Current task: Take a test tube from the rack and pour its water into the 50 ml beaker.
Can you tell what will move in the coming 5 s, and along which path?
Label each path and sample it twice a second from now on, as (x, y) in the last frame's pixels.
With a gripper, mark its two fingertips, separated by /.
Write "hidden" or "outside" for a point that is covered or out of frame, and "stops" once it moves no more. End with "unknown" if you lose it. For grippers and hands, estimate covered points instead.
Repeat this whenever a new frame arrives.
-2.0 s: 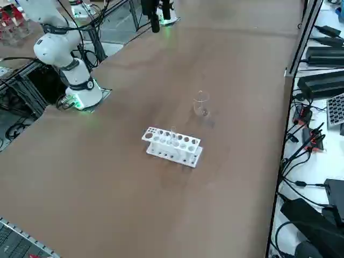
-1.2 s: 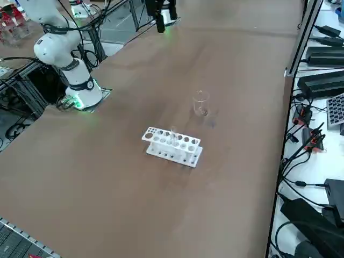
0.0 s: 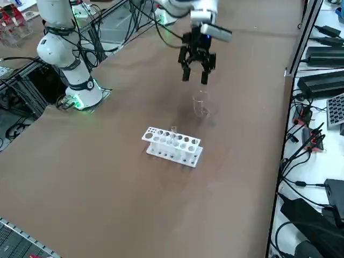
gripper: (185, 82)/(203, 85) (185, 102)/(205, 107) (181, 113)/(202, 118) (176, 121)/(197, 126) (172, 129)/(192, 134) (170, 132)/(188, 137) (168, 134)/(185, 140) (167, 136)/(183, 142) (167, 139)/(179, 143) (169, 140)/(178, 143) (170, 140)/(176, 143)

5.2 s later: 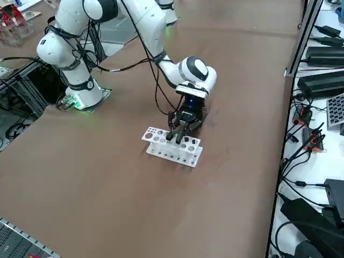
clear glass test tube: (175, 140) (176, 137) (179, 130) (183, 118) (187, 106) (195, 82) (200, 70) (202, 69) stops
gripper: (171, 140)/(175, 142) (172, 138)/(177, 140) (175, 130)/(180, 132) (179, 117)/(184, 119) (182, 99)/(187, 101) (192, 81)/(197, 83) (197, 67)/(201, 68) (199, 66)/(203, 67) (201, 67)/(205, 69) (200, 75)/(204, 76) (199, 77)/(203, 78)

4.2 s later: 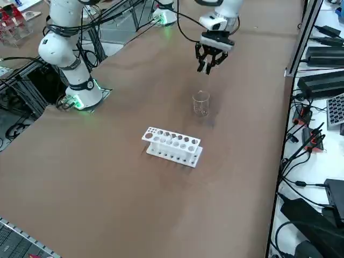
clear glass test tube: (204, 67) (204, 69) (203, 71) (202, 73) (201, 75) (200, 76) (199, 77) (199, 78) (198, 79) (198, 80) (200, 78)
gripper: (201, 72)/(205, 73) (200, 76)/(203, 77) (198, 77)/(202, 79) (197, 79)/(200, 80) (195, 81)/(198, 82) (194, 82)/(198, 83) (193, 83)/(197, 83) (193, 83)/(197, 84) (193, 83)/(197, 84) (192, 85)/(196, 86) (197, 84)/(201, 85)

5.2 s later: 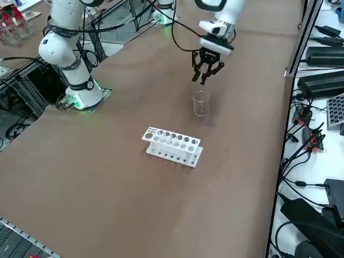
clear glass test tube: (200, 77) (197, 79) (192, 87) (186, 101) (181, 113) (178, 120) (175, 125) (174, 128) (175, 130) stops
gripper: (196, 82)/(200, 84) (191, 79)/(195, 81) (186, 84)/(190, 86) (180, 97)/(184, 99) (172, 105)/(176, 108) (169, 110)/(173, 112) (168, 116)/(171, 118) (167, 119)/(170, 121) (167, 121)/(171, 123) (168, 122)/(172, 125) (169, 123)/(173, 125)

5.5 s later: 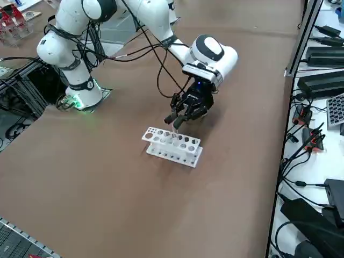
clear glass test tube: (175, 132) (175, 134) (175, 137) (175, 139) stops
gripper: (169, 124)/(173, 126) (169, 127)/(173, 129) (168, 131)/(172, 134) (168, 133)/(172, 135) (168, 134)/(172, 137) (167, 134)/(173, 138) (165, 131)/(178, 139) (167, 115)/(188, 127) (172, 83)/(194, 96) (174, 72)/(194, 81) (175, 62)/(193, 64)

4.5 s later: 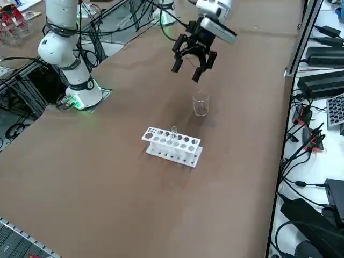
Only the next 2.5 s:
gripper: (174, 72)/(194, 81) (175, 62)/(193, 64) (173, 52)/(186, 44) (172, 39)/(184, 26) (158, 33)/(170, 21) (151, 32)/(163, 20)

